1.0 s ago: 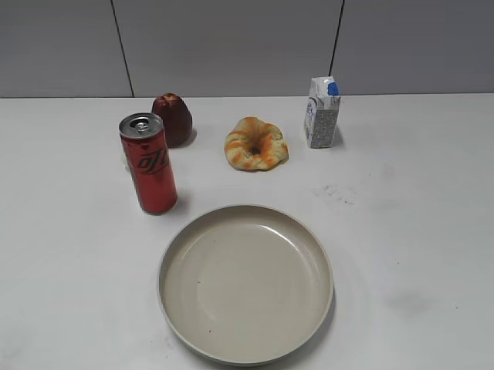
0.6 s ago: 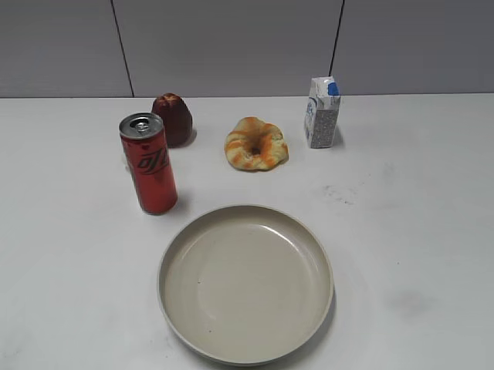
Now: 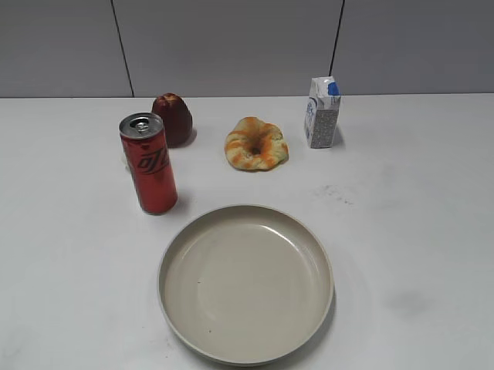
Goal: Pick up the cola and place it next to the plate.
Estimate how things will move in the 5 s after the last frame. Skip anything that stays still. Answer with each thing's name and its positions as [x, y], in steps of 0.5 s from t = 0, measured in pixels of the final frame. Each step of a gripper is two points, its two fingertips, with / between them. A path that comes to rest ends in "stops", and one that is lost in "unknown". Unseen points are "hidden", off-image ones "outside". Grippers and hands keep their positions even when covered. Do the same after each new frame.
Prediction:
red cola can: [149, 163] [149, 163] [149, 163] [149, 163] [149, 163] [148, 165] [150, 158] [238, 74] [377, 115] [362, 209] [363, 216]
robot's right gripper: outside outside [355, 87]/[395, 95] [156, 79]/[198, 62] [106, 120]/[150, 97] [115, 152]/[154, 129] [124, 153]/[154, 134] [190, 32]/[226, 17] [371, 92]/[411, 67] [349, 199]/[386, 179] [350, 205]/[386, 185]

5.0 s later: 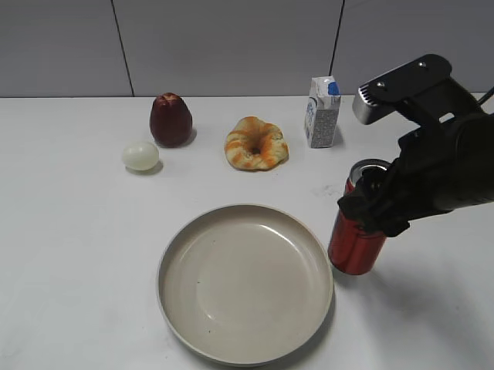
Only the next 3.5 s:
red cola can: [363, 217] [365, 229] [363, 237] stops
robot's right gripper: [351, 207]/[387, 187] [353, 227]/[388, 207] [343, 227]/[387, 204] [411, 194]/[464, 165] outside stops

